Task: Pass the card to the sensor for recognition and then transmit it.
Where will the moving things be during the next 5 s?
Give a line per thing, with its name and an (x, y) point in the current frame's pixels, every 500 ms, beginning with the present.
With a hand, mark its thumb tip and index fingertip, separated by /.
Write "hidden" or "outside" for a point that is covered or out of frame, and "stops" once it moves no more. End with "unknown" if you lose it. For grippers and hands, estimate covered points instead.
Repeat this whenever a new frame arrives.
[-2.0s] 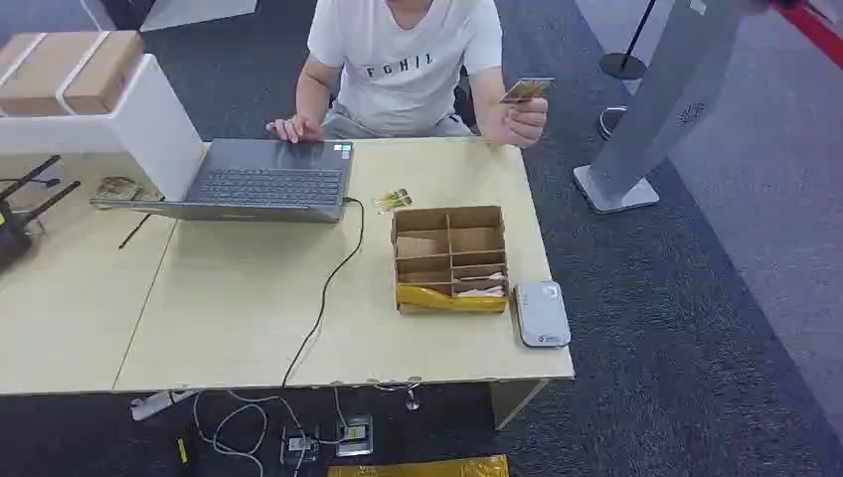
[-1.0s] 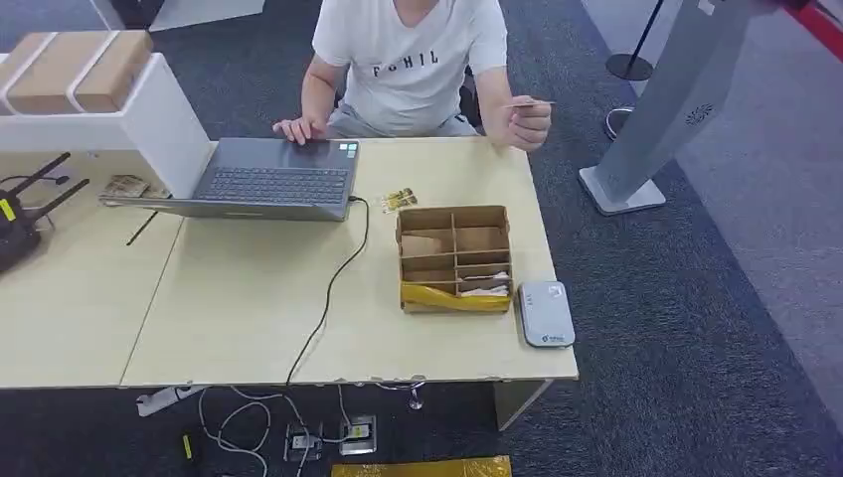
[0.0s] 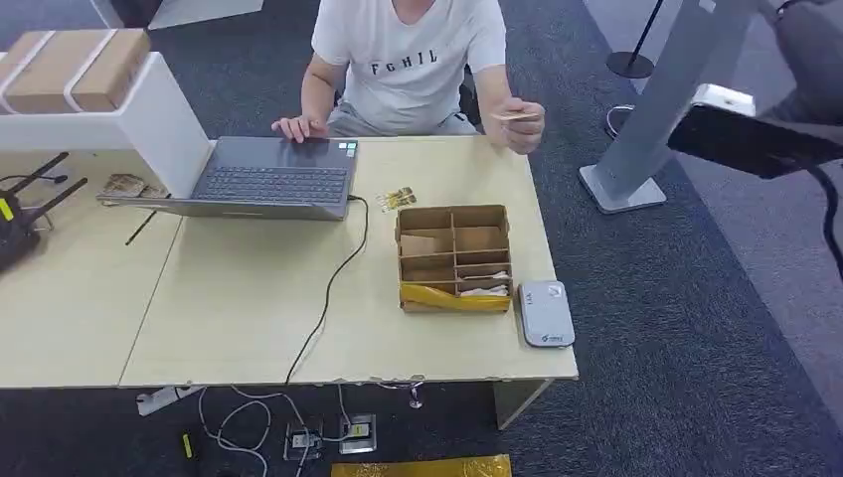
gold printed card: (515, 116) (553, 143) (583, 178) (592, 185) (614, 187) (609, 214) (577, 251) (560, 273) (558, 285) (558, 287) (557, 277)
human hand on the right: (510, 107)/(508, 119) (546, 132)/(544, 147) (573, 165)/(579, 175) (584, 176)/(594, 184) (533, 164)/(532, 174) (472, 155)/(468, 167) (429, 150)/(430, 165) (420, 151)/(424, 168) stops
robot hand: outside (619, 166)/(595, 92) (614, 181)/(587, 106) (608, 191)/(592, 149) (621, 193)/(616, 172) (612, 216)/(608, 195) (581, 252)/(575, 234) (564, 274)/(555, 258) (560, 286)/(551, 274) (560, 289)/(551, 277) (560, 278)/(551, 265)

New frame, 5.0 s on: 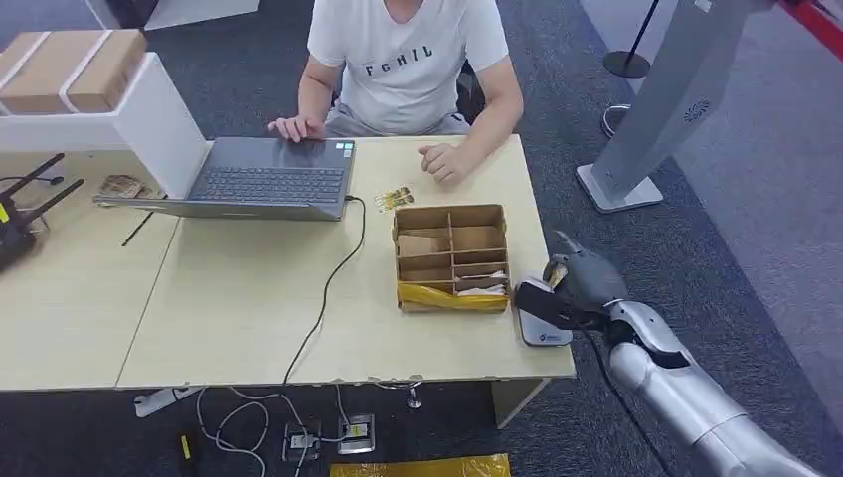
gold printed card: (557, 277) (590, 154) (535, 157) (510, 166) (492, 168) (451, 151) (442, 162) (433, 173) stops
human hand on the right: (420, 150)/(424, 167) (439, 142)/(437, 161) (515, 153)/(511, 175) (498, 159)/(485, 176) (486, 154)/(478, 171) (445, 144)/(440, 153) (442, 155)/(439, 165) (439, 166)/(439, 178) (426, 165)/(433, 181) (423, 159)/(429, 181) (429, 161)/(427, 179)
robot hand: (560, 278)/(551, 265) (591, 157)/(581, 138) (543, 165)/(532, 136) (515, 178)/(507, 147) (506, 195)/(506, 150) (506, 221)/(507, 156) (504, 248)/(505, 180) (503, 275)/(504, 203) (499, 282)/(496, 215) (494, 284)/(492, 222) (491, 285)/(494, 227)

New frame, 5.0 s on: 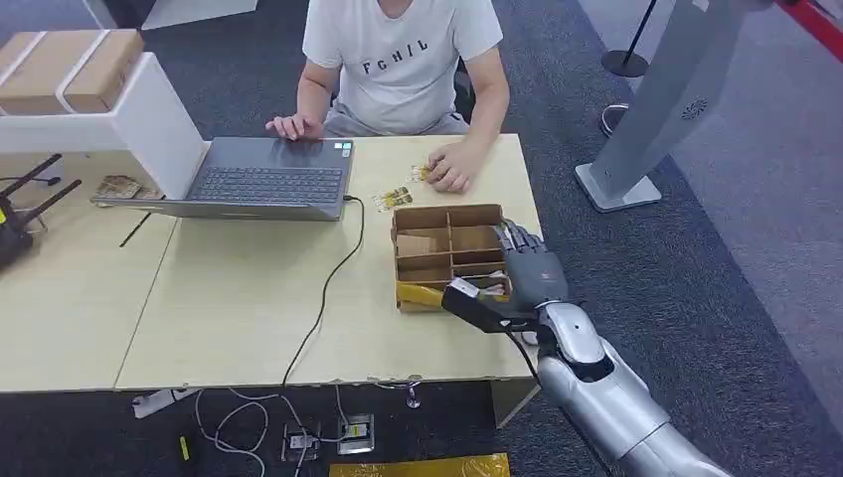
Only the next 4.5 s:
thin brown card: (479, 270) (479, 270) (478, 271) (466, 277) (464, 273) (516, 181) (523, 162) (500, 153) (476, 144) (462, 138)
human hand on the right: (429, 161)/(427, 179) (414, 153)/(415, 183) (382, 141)/(383, 178) (405, 145)/(406, 178) (453, 154)/(449, 178) (444, 157)/(443, 181) (495, 124)/(518, 154) (484, 128)/(498, 150) (472, 132)/(479, 146) (465, 134)/(468, 144)
robot hand: (491, 285)/(494, 227) (489, 286)/(491, 231) (482, 285)/(485, 264) (470, 288)/(472, 268) (469, 283)/(474, 262) (520, 188)/(516, 167) (528, 171)/(526, 149) (531, 173)/(532, 126) (533, 174)/(538, 102) (535, 175)/(541, 88)

